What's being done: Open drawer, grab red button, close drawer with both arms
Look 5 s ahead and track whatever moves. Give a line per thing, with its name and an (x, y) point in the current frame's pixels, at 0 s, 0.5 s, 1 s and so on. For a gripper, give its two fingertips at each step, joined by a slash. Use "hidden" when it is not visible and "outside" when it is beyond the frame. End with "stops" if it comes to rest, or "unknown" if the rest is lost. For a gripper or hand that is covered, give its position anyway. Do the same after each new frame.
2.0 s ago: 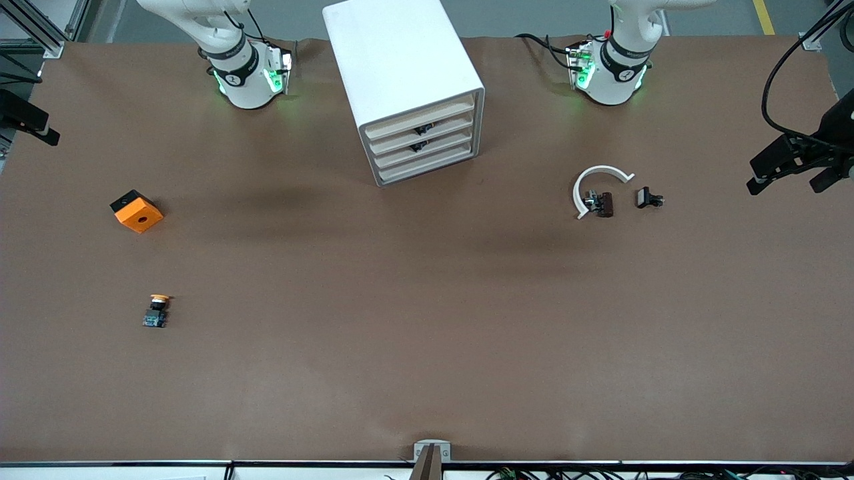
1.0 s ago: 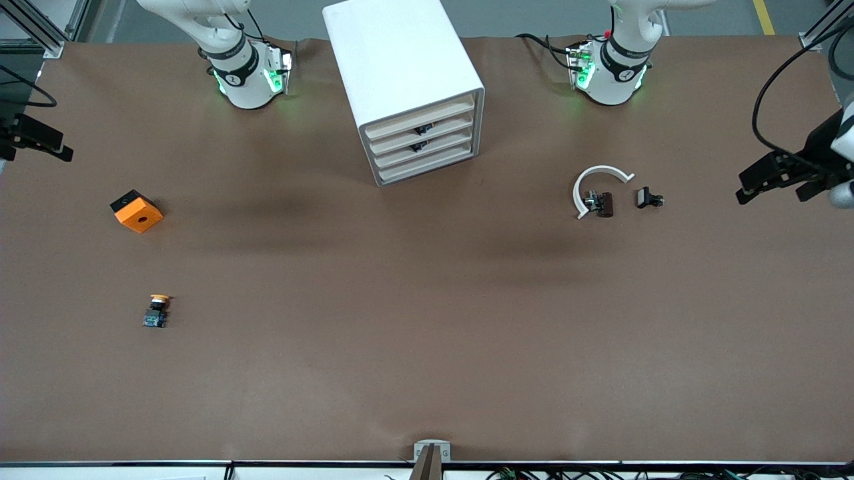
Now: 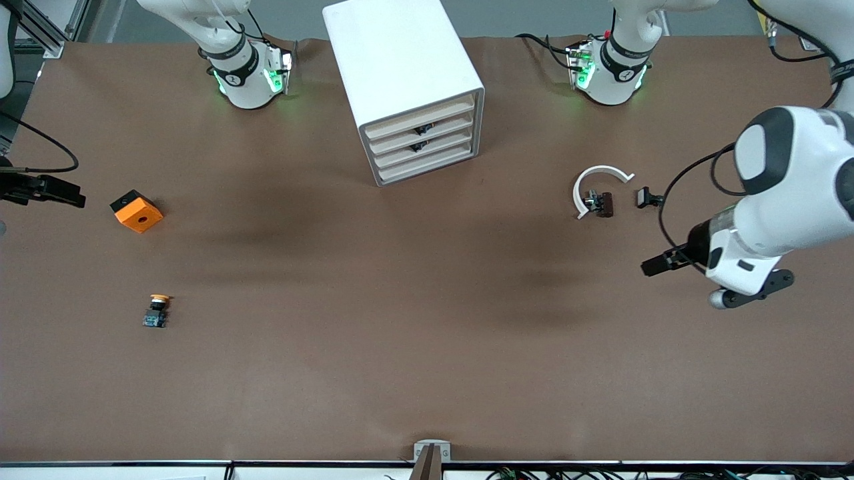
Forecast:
white drawer: (408, 93) (408, 93) (408, 93) (408, 93) (408, 93) (408, 93) (408, 93) (408, 93) (408, 93) (413, 107) (419, 127)
red push button: (424, 128) (424, 128) (424, 128) (424, 128) (424, 128) (424, 128) (424, 128) (424, 128) (424, 128) (429, 133) (438, 143)
robot's left gripper: (644, 270)/(683, 255) (569, 281)/(601, 256) (498, 261)/(520, 227) (485, 218)/(499, 182) (476, 184)/(485, 153) (468, 176)/(474, 151) (461, 144)/(463, 132) (460, 124)/(461, 114) (459, 113)/(459, 111) (459, 116)/(460, 114) (474, 143)/(474, 141)
robot's right gripper: (29, 199)/(81, 202) (33, 198)/(84, 202) (36, 199)/(84, 204) (25, 196)/(72, 204) (33, 198)/(77, 205) (34, 197)/(78, 205) (46, 196)/(91, 207) (45, 196)/(90, 207) (45, 195)/(91, 206) (64, 197)/(109, 207) (151, 199)/(192, 219)

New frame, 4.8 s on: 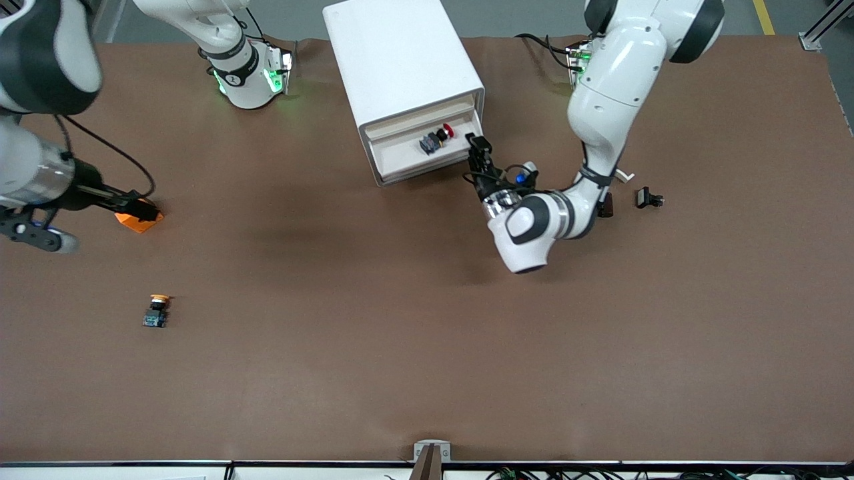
white drawer: (418, 123) (422, 134) (426, 144) (427, 148) (427, 151) stops
red push button: (435, 139) (443, 150) (447, 159) (448, 162) stops
robot's left gripper: (466, 133)/(467, 131) (474, 143)/(474, 141) (478, 153)/(479, 151) (481, 158)/(481, 156) (479, 171)/(484, 155) (484, 188)/(493, 162) (506, 204)/(526, 174) (530, 247)/(557, 218) (544, 289)/(573, 265) (540, 304)/(570, 284) (517, 301)/(549, 284)
robot's right gripper: (109, 198)/(153, 214) (208, 201)/(245, 226) (316, 194)/(346, 223) (373, 178)/(398, 208) (408, 165)/(431, 195) (419, 162)/(442, 190) (419, 168)/(443, 196) (426, 170)/(449, 198) (429, 167)/(452, 194) stops

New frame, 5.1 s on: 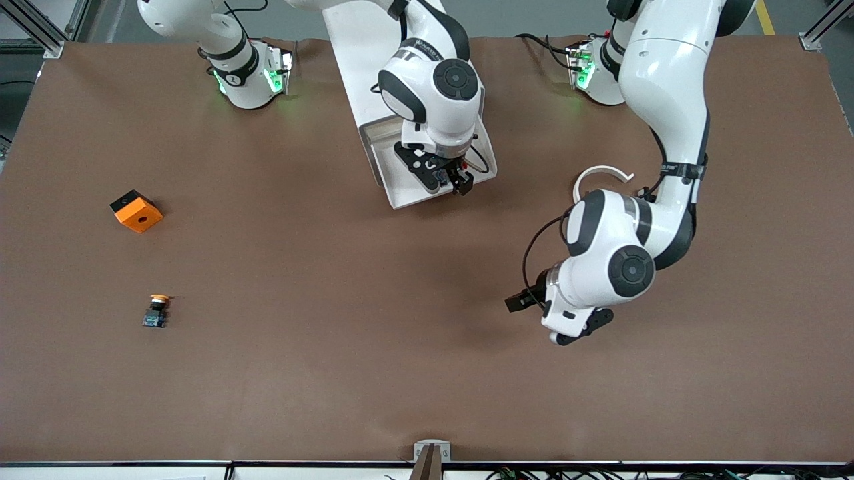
white drawer: (428, 155) (428, 153) (428, 154) (430, 157) (430, 157) (430, 157) (430, 157) (429, 156) (424, 144) (415, 115) (408, 93)
red push button: (451, 168) (452, 171) (452, 175) (444, 182) (394, 206) (292, 252) (215, 293) (195, 307) (189, 312) (194, 310) (197, 309)
robot's left gripper: (512, 301)/(545, 285) (495, 294)/(529, 280) (492, 280)/(529, 268) (493, 279)/(530, 268) (484, 269)/(522, 259) (470, 242)/(508, 236) (449, 228)/(486, 220) (433, 212)/(469, 205) (419, 198)/(454, 191) (406, 172)/(441, 164) (400, 158)/(434, 148)
robot's right gripper: (432, 165)/(455, 190) (437, 173)/(450, 188) (440, 173)/(451, 187) (433, 179)/(444, 191) (377, 206)/(391, 217) (278, 260)/(294, 269) (199, 306)/(215, 312) (186, 318)/(201, 322) (178, 323)/(193, 327) (179, 323)/(193, 326) (188, 318)/(202, 321)

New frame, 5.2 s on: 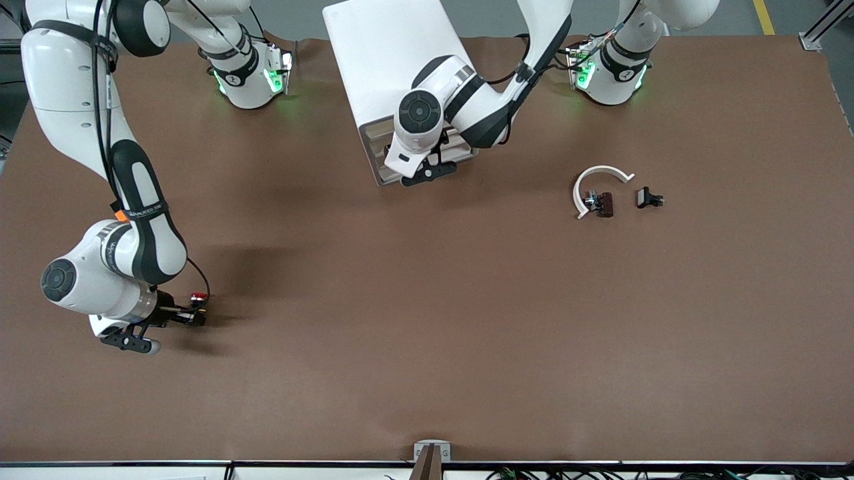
robot's left gripper: (399, 155)/(432, 145) (398, 155)/(430, 142) (409, 179)/(442, 166) (444, 222)/(479, 208) (545, 223)/(585, 206) (638, 229)/(674, 205) (683, 210)/(725, 190) (741, 195)/(786, 180) (745, 196)/(790, 181) (752, 201)/(797, 185) (750, 202)/(798, 188)
robot's right gripper: (186, 318)/(200, 321) (181, 317)/(198, 321) (161, 312)/(193, 318) (97, 285)/(140, 286) (24, 223)/(75, 226) (30, 216)/(80, 218) (15, 213)/(68, 214) (6, 189)/(58, 191) outside/(45, 165) (5, 152)/(57, 152) (9, 144)/(61, 144)

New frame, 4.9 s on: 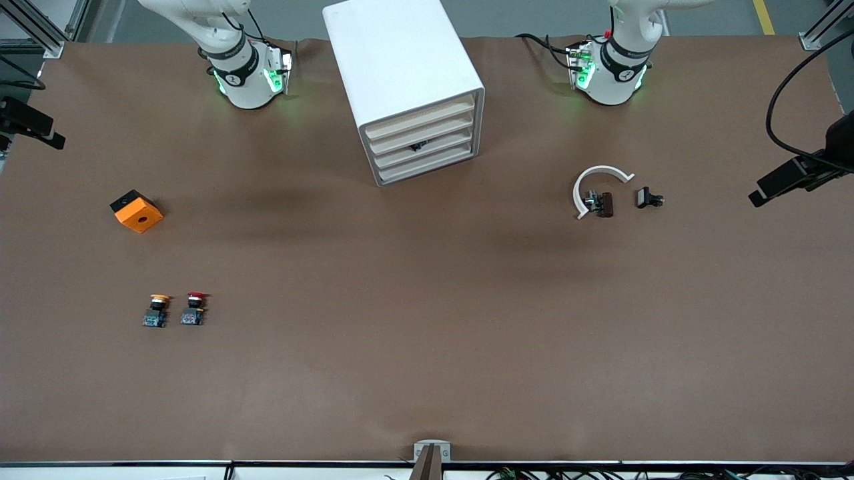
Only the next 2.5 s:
robot's left gripper: (754, 202)/(801, 187) (760, 199)/(815, 189) (758, 200)/(814, 191) (752, 227)/(808, 219) (756, 236)/(811, 228) (753, 200)/(808, 192)

